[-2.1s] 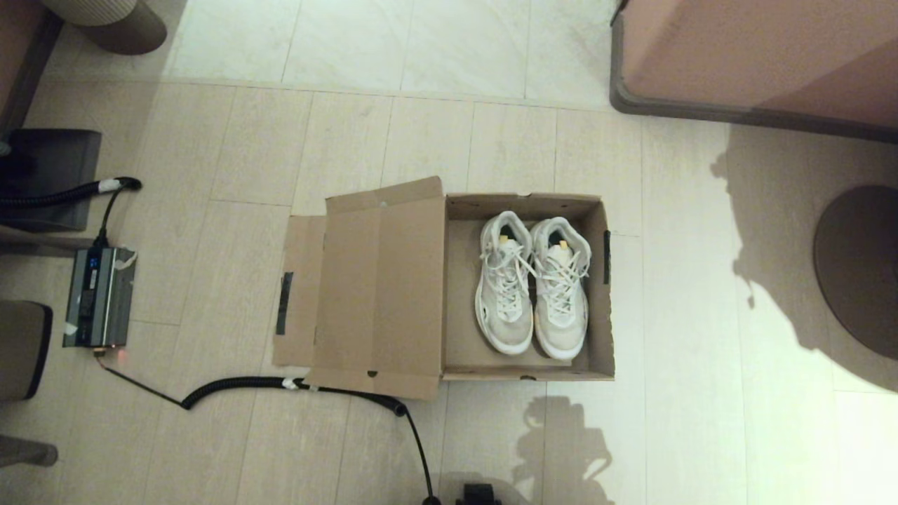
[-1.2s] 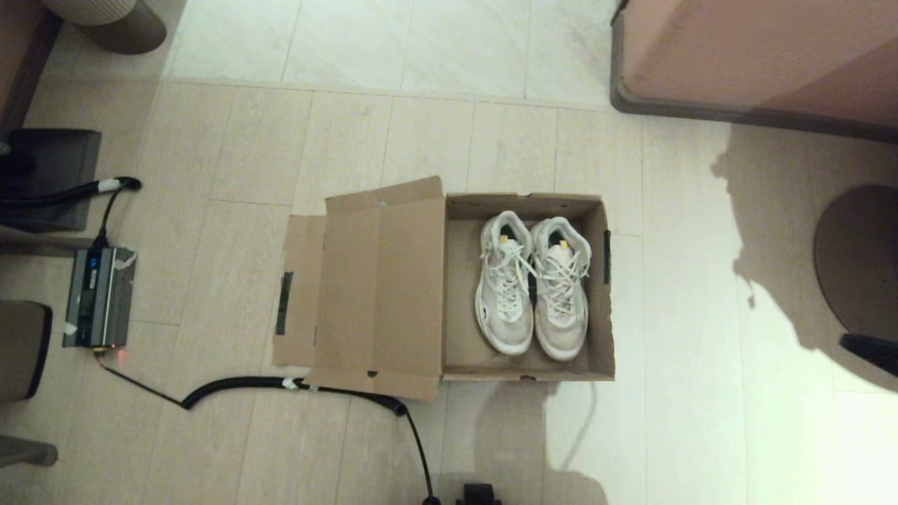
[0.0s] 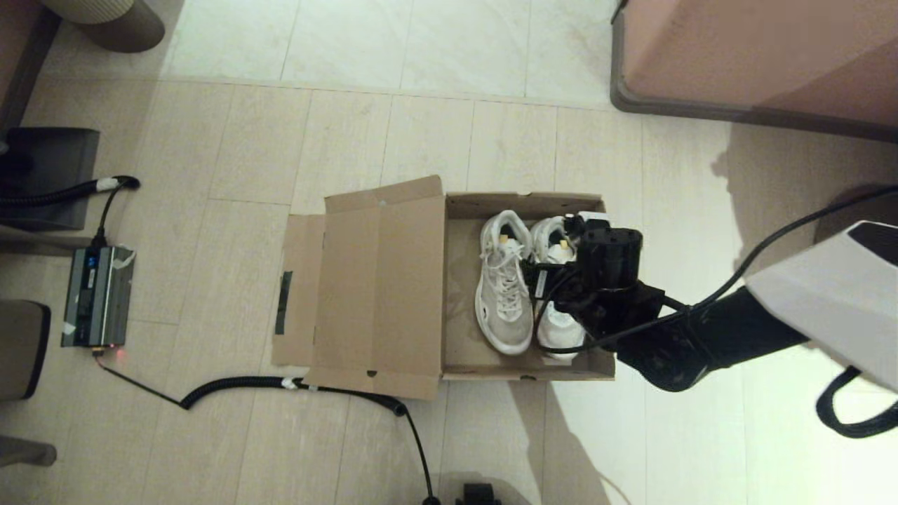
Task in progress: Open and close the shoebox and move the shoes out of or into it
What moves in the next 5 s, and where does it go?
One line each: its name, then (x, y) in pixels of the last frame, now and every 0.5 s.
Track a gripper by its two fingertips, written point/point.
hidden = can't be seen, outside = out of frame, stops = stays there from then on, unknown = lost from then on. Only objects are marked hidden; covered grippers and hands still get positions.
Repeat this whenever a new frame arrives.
white sneaker: (504, 285) (504, 285) (504, 285) (505, 283) (509, 263) (521, 235) (574, 181) (657, 171) (699, 191) (699, 210) (691, 229)
white sneaker: (561, 289) (561, 289) (561, 289) (560, 288) (565, 270) (584, 245) (642, 196) (737, 187) (782, 206) (776, 224) (765, 241)
robot's right gripper: (524, 260)/(577, 265) (509, 234)/(562, 241) (518, 243)/(554, 248) (529, 246)/(540, 247) (531, 226)/(543, 228) (551, 189)/(564, 191) (609, 121)/(624, 125) (727, 106)/(745, 110) (781, 139)/(799, 142) (772, 157)/(789, 160) (749, 181)/(765, 183)

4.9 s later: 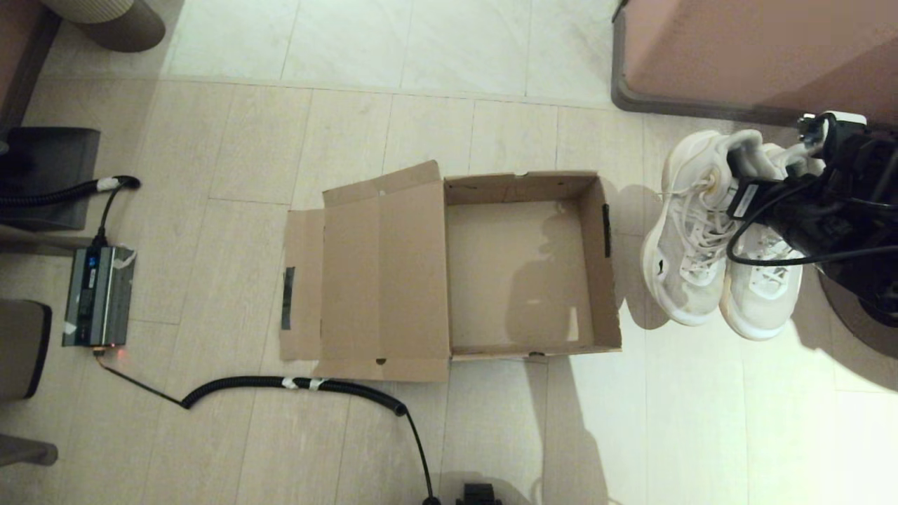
white sneaker: (693, 227) (679, 238) (667, 253) (662, 263) (658, 272) (654, 281) (652, 285) stops
white sneaker: (768, 240) (748, 250) (732, 263) (724, 273) (717, 282) (710, 291) stops
robot's right gripper: (752, 178)/(768, 180) (736, 191)/(751, 193) (718, 207)/(731, 209) (704, 217)/(717, 218) (703, 231)/(715, 232) (697, 243)/(709, 245) (695, 248)/(706, 250) (695, 251)/(706, 253) (695, 251)/(706, 253) (685, 248)/(723, 253) (711, 233)/(772, 240)

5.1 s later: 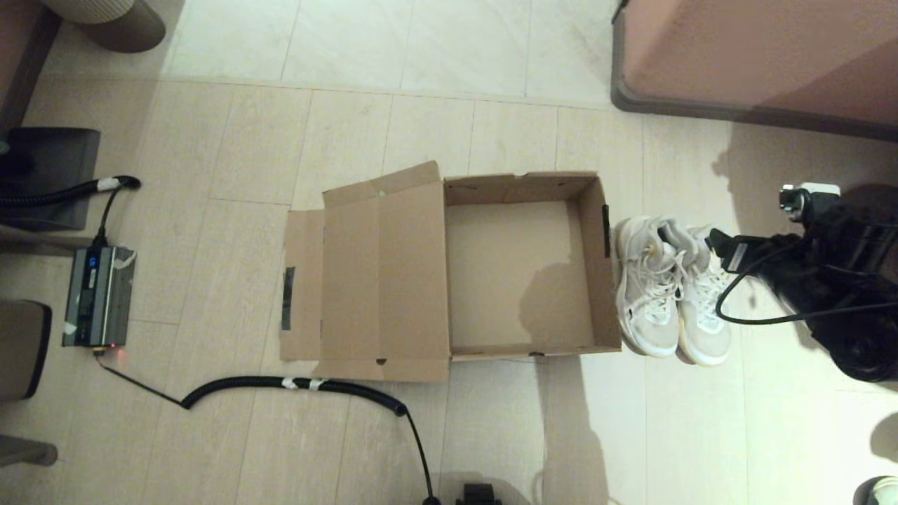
robot's left gripper: outside outside outside outside outside outside outside outside (4, 420)/(6, 420) (165, 335)/(185, 309) (200, 326)/(216, 298)
robot's right gripper: (719, 229)/(783, 237) (813, 259)/(867, 266) (860, 400)/(864, 400) outside outside outside outside stops

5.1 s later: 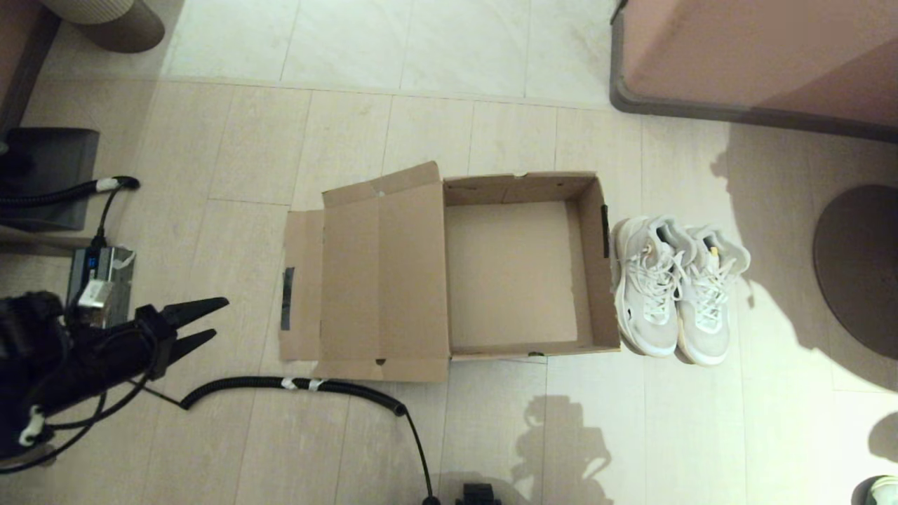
cardboard shoebox: (448, 271) (448, 271) (448, 271) (448, 271) (448, 271) (448, 271) (449, 271) (449, 269) (442, 263) (426, 250) (407, 232)
robot's left gripper: (203, 327)/(220, 300) (237, 323)/(254, 305) (262, 316)/(280, 301) (265, 305)/(283, 293) (275, 304)/(292, 294) (286, 302)/(302, 291) (291, 300)/(302, 292) (292, 297)/(293, 297) (276, 279)/(277, 279) (250, 247)/(251, 246) (224, 214)/(226, 214)
robot's right gripper: outside outside outside outside outside outside outside outside outside outside (762, 300)/(764, 301)

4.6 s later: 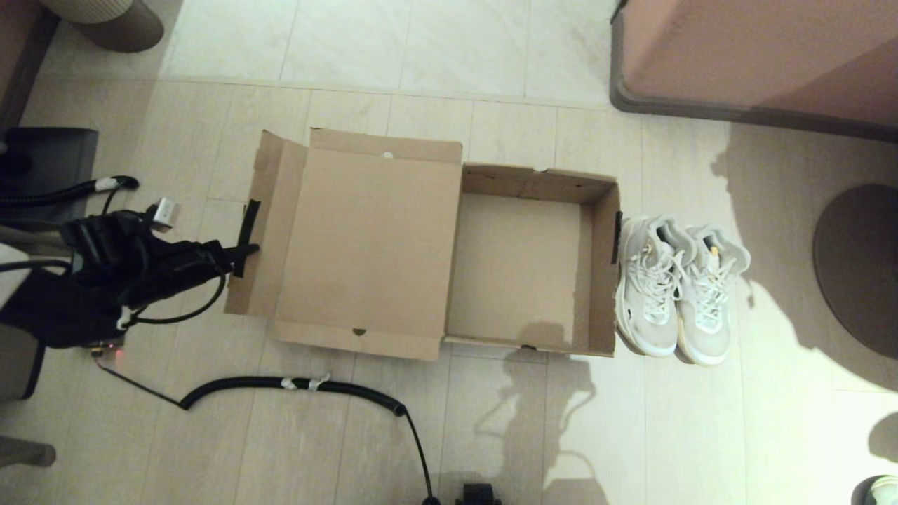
cardboard shoebox: (422, 247) (403, 229) (389, 223) (379, 220) (379, 222) (376, 219) (365, 214) (342, 206) (325, 201) (351, 212) (403, 232)
robot's left gripper: (245, 239)/(247, 238) (220, 212)/(221, 212) (199, 202)/(200, 202) (195, 210)/(196, 210) (194, 210)/(195, 209) (193, 209)/(195, 208) (192, 178)/(193, 177) (192, 144)/(194, 143) (204, 133)/(205, 132) (229, 147)/(241, 138) (237, 167)/(270, 138)
robot's right gripper: outside (722, 298)/(724, 299) (614, 294)/(616, 295) (596, 283)/(598, 284) (605, 258)/(606, 258) (605, 232)/(606, 233) (573, 241)/(575, 241) (549, 248)/(550, 248) (537, 250)/(538, 251) (532, 250)/(534, 251) (528, 250)/(529, 251)

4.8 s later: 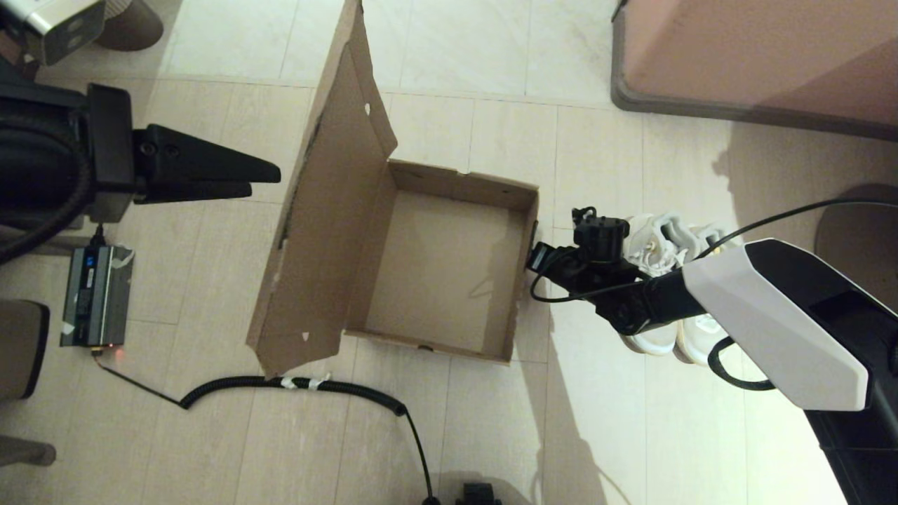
cardboard shoebox: (389, 224) (424, 242) (460, 260) (460, 262) (455, 262) (455, 262) (455, 262) (472, 262) (484, 263) stops
robot's left gripper: (229, 154)/(256, 132) (246, 185)/(289, 154) (276, 204)/(321, 169) (311, 226)/(324, 218) (329, 247)/(331, 246) (325, 249)/(326, 248) (351, 280)/(352, 279) (376, 282)/(377, 281) (383, 280)/(384, 280) (340, 257)/(342, 256) (160, 248)/(162, 247)
robot's right gripper: (529, 251)/(530, 251) (535, 250)/(536, 250) (618, 222)/(619, 223) (674, 223)/(675, 223) (603, 255)/(604, 256) (578, 279)/(580, 280) (570, 292)/(572, 293) (575, 293)/(577, 293) (592, 290)/(593, 290) (648, 262)/(650, 263) (850, 287)/(853, 287)

